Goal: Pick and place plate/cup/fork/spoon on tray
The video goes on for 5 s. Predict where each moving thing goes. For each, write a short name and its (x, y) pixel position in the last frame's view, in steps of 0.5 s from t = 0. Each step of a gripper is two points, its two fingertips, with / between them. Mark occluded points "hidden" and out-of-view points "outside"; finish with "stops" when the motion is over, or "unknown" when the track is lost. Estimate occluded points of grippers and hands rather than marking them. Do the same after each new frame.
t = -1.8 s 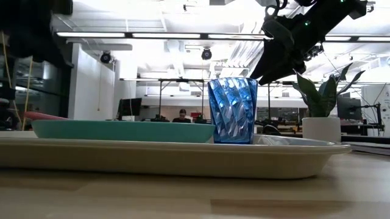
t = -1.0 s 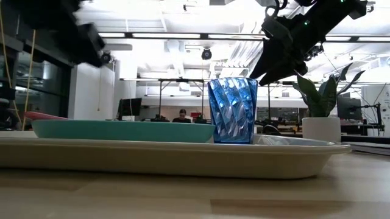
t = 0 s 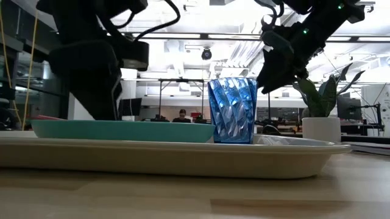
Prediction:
pink-handled fork: (76, 123) hidden hidden hidden hidden hidden hidden (110, 99) (43, 104) (40, 122) (48, 133)
teal plate: (123, 131) (124, 131) (125, 131) (126, 131) (126, 131) (128, 132) (128, 132) (128, 131) (128, 131) (129, 131) (132, 131)
robot's left gripper: (119, 135)/(117, 136) (115, 141)/(113, 143) (123, 128)/(123, 128) (159, 116)/(158, 115) (159, 137)/(157, 138) (158, 143)/(157, 145) (161, 134)/(161, 134) (135, 102)/(135, 102) (55, 104)/(55, 104) (57, 121)/(57, 121) (67, 137)/(68, 137)

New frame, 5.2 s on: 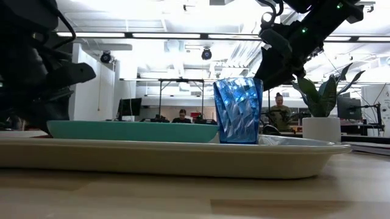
metal spoon: hidden hidden hidden hidden hidden hidden hidden hidden (115, 91) (65, 103) (39, 120)
robot's left gripper: (66, 139)/(70, 138) (58, 134)/(66, 133) (109, 95)/(115, 93) (127, 124)/(128, 125) (135, 126)/(133, 127) (132, 136)/(131, 137) (130, 137)/(129, 139) (127, 138)/(127, 138) (130, 97)/(130, 97) (70, 105)/(70, 105) (45, 127)/(45, 127)

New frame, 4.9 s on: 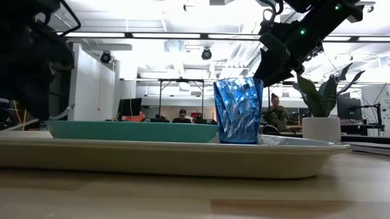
robot's left gripper: (46, 120)/(46, 120) (43, 146)/(44, 146) (54, 137)/(59, 137) (95, 82)/(102, 77) (126, 23)/(126, 16) (108, 4)/outside outside outside (102, 14)/(95, 5) (90, 15)/(90, 15) (90, 25)/(90, 25)
robot's right gripper: (250, 84)/(258, 87) (250, 83)/(258, 87) (250, 83)/(258, 87) (249, 82)/(257, 86) (237, 67)/(245, 75) (235, 61)/(243, 70) (256, 48)/(261, 57) (276, 36)/(277, 46) (279, 49)/(279, 49) (279, 48)/(279, 48) (282, 52)/(282, 52)

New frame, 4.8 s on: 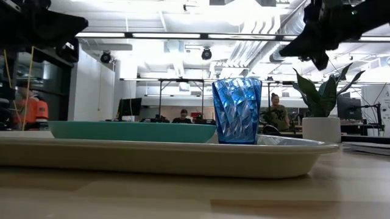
robot's left gripper: (86, 23)/(86, 23) (92, 33)/(92, 33) stops
robot's right gripper: (280, 52)/(280, 52) (297, 36)/(297, 36) (307, 43)/(307, 43) (309, 54)/(309, 54) stops

